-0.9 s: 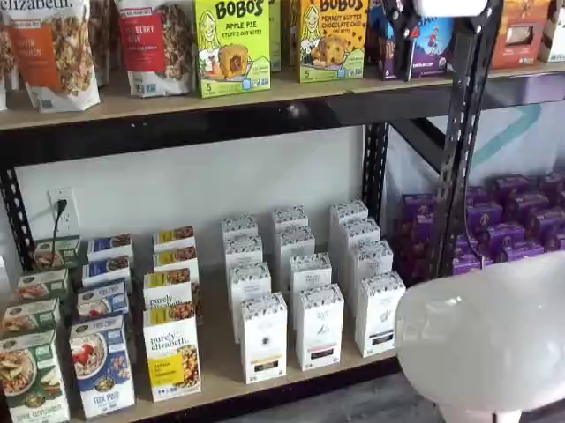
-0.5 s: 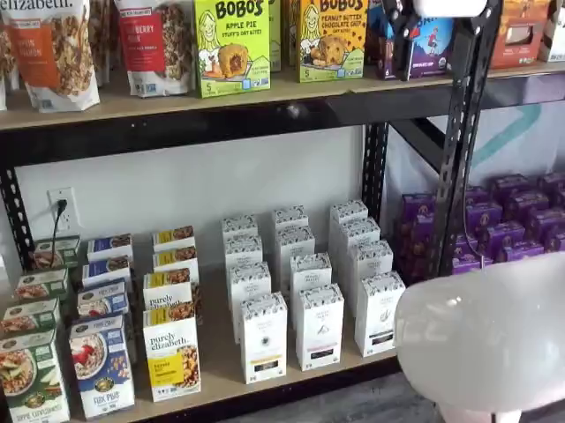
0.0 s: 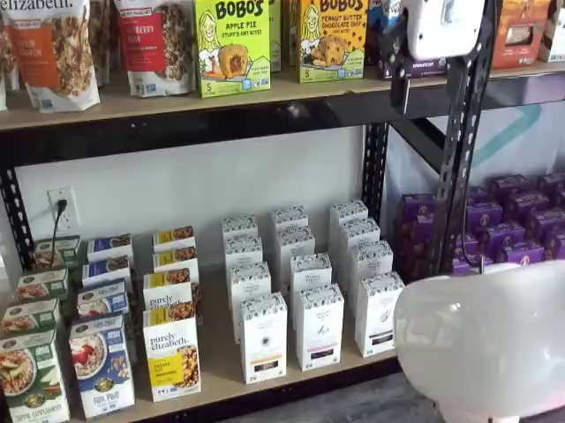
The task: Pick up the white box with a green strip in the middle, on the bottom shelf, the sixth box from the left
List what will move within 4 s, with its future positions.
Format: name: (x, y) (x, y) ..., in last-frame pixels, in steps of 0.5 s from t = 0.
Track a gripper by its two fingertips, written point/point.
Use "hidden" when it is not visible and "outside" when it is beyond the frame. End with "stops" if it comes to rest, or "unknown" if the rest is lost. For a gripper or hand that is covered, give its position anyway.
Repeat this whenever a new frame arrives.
black two-finger gripper: (403, 113)/(459, 108) (389, 175)/(440, 168) (375, 238)/(420, 229) (365, 284)/(407, 274) (362, 307)/(402, 297) (359, 312)/(399, 302) (359, 308)/(399, 299) (365, 303)/(405, 293) (369, 296)/(409, 287)

